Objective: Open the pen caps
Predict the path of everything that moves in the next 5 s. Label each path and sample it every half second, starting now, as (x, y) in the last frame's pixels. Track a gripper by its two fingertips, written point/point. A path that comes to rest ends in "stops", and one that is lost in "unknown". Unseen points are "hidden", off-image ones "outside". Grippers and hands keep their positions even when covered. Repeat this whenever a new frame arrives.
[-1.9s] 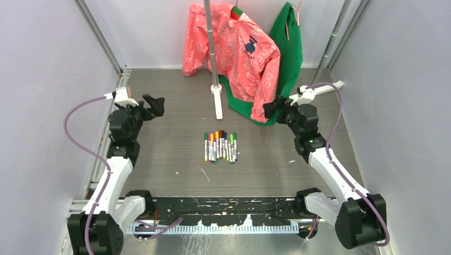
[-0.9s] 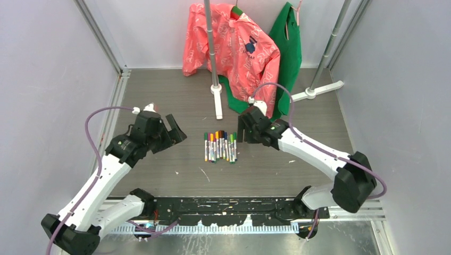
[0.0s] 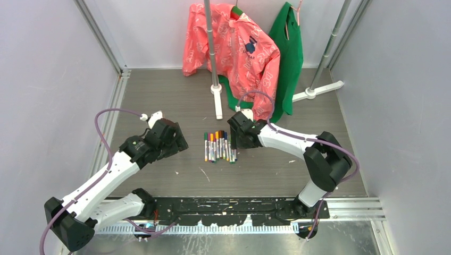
white marker with dark green cap (body): (235, 147) (235, 147) (237, 146) (239, 148) (232, 155) (225, 160) (221, 158) (219, 156) (219, 156) stops
robot's left gripper: (169, 151)/(186, 144) (168, 150)/(185, 143) (169, 150)/(185, 143) (174, 149)/(190, 142) (195, 145)/(210, 137) (210, 140)/(221, 133) (214, 143)/(221, 137) (218, 142)/(219, 141) (218, 142)/(219, 141) (216, 141)/(217, 140) (217, 138)/(218, 137)
robot's right gripper: (236, 146)/(249, 145) (234, 148)/(246, 147) (237, 147)/(239, 147) (242, 150)/(243, 150) (234, 152)/(235, 152) (225, 159)/(225, 159) (220, 155)/(220, 155) (218, 155)/(219, 155) (214, 156)/(217, 155) (214, 156)/(216, 156) (217, 153)/(218, 153)

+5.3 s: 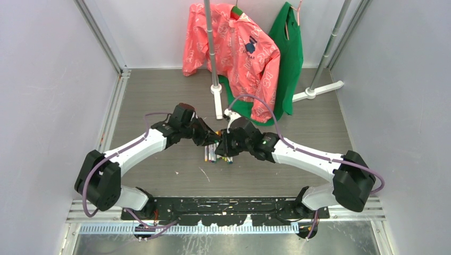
white marker with dark green cap (body): (223, 154) (242, 158) (255, 154) (260, 150) stops
dark green pen cap: (216, 142) (202, 136) (191, 139) (187, 145) stops
robot's left gripper: (218, 139)/(219, 137) (197, 120)/(198, 119) (190, 140)/(192, 139) (185, 146)/(187, 145) (183, 148)/(188, 146) (180, 148)/(187, 146) (177, 144)/(190, 138) (173, 143)/(189, 135) (171, 148)/(190, 138) stops
robot's right gripper: (217, 153)/(219, 153) (237, 172)/(239, 171) (255, 153)/(257, 152) (259, 148)/(263, 148) (259, 146)/(265, 146) (260, 144)/(268, 144) (244, 142)/(253, 141) (232, 149)/(240, 147) stops

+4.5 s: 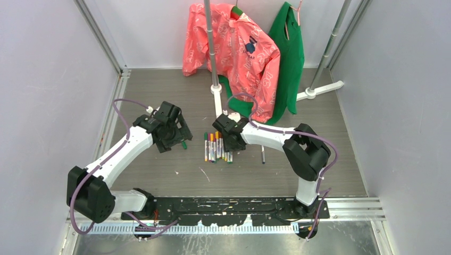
white marker with lime cap (body): (231, 150) (231, 150) (232, 150) (233, 151) (237, 154) (227, 159) (224, 159) (221, 158) (219, 158) (218, 158) (218, 164)
lime green pen cap: hidden hidden hidden hidden hidden (224, 147) (221, 147) (217, 147) (215, 147) (214, 147) (211, 148)
robot's left gripper: (171, 148)/(190, 139) (171, 148)/(189, 140) (172, 149)/(190, 140) (175, 148)/(193, 139) (195, 144)/(209, 133) (207, 148)/(221, 139) (215, 147)/(223, 141) (218, 144)/(219, 144) (219, 144)/(220, 143) (216, 143)/(218, 142) (212, 150)/(214, 148)
robot's right gripper: (230, 150)/(238, 149) (230, 150)/(238, 149) (232, 153)/(239, 152) (234, 155)/(235, 155) (237, 156)/(238, 156) (228, 162)/(229, 162) (220, 161)/(220, 161) (219, 160)/(219, 160) (216, 160)/(220, 159) (216, 160)/(218, 160) (215, 167)/(216, 166)

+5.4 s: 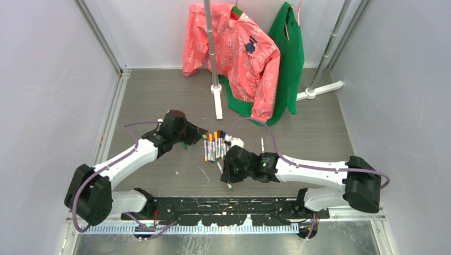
white marker with lime cap (body): (224, 175) (240, 167) (255, 155) (258, 153) stops
lime green pen cap: (204, 136) (199, 134) (190, 146) stops
robot's left gripper: (206, 134)/(206, 132) (199, 131)/(201, 130) (190, 145)/(191, 145) (189, 148)/(191, 147) (188, 149)/(192, 148) (186, 149)/(192, 147) (185, 142)/(195, 138) stops
robot's right gripper: (222, 178)/(224, 178) (240, 166)/(242, 165) (255, 158)/(257, 158) (257, 156)/(260, 156) (255, 154)/(261, 153) (253, 148)/(261, 147) (238, 146)/(247, 145) (229, 151)/(238, 149) (227, 153)/(235, 150) (227, 154)/(235, 152) (226, 157)/(234, 155)

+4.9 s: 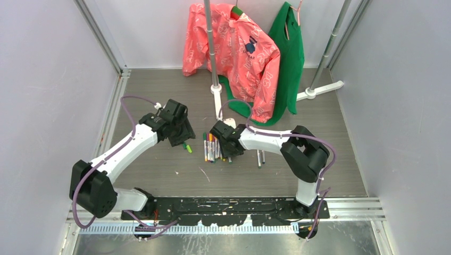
white marker with grey cap (body): (229, 149) (232, 152) (234, 155) (230, 157) (222, 157) (216, 156) (215, 156) (216, 156) (216, 156) (223, 159) (239, 162)
grey pen cap: hidden hidden hidden hidden (218, 146) (213, 145) (211, 145) (211, 145) (212, 144) (211, 144) (204, 142)
marker with teal-green cap: (206, 147) (201, 148) (197, 149) stops
marker with magenta cap: (209, 147) (204, 148) (199, 149) stops
marker with orange cap: (212, 148) (207, 149) (203, 149) stops
marker with brown cap: (220, 144) (215, 145) (211, 145) stops
robot's left gripper: (183, 142)/(194, 137) (183, 143)/(194, 137) (187, 145)/(199, 138) (200, 145)/(211, 137) (209, 149)/(219, 142) (211, 149)/(219, 142) (214, 145)/(214, 144) (213, 145)/(215, 144) (214, 142)/(216, 141) (211, 138)/(212, 137) (206, 139)/(207, 138)
robot's right gripper: (227, 157)/(235, 155) (227, 158)/(228, 157) (237, 163)/(239, 162) (230, 164)/(232, 164) (222, 162)/(224, 161) (216, 162)/(218, 161) (216, 162)/(218, 162) (215, 162)/(218, 161) (213, 161)/(214, 160) (221, 170)/(223, 170) (235, 167)/(238, 166)

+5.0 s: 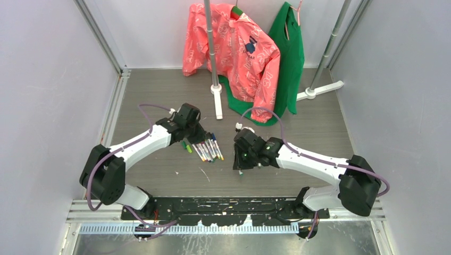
white marker with grey cap (body): (238, 163) (243, 159) (248, 158) stops
grey pen cap: (206, 140) (195, 149) (188, 156) (183, 161) stops
robot's left gripper: (207, 138)/(208, 137) (188, 155)/(190, 154) (183, 160)/(185, 159) (180, 163)/(183, 161) (179, 159)/(183, 157) (177, 157)/(184, 152) (175, 153)/(189, 144) stops
robot's right gripper: (235, 167)/(237, 167) (243, 160)/(245, 160) (248, 158)/(251, 158) (249, 159)/(255, 158) (247, 154)/(254, 153) (239, 145)/(246, 143) (226, 146)/(234, 144) (220, 148)/(228, 146) (219, 150)/(226, 147) (219, 152)/(226, 149) (219, 153)/(222, 152)

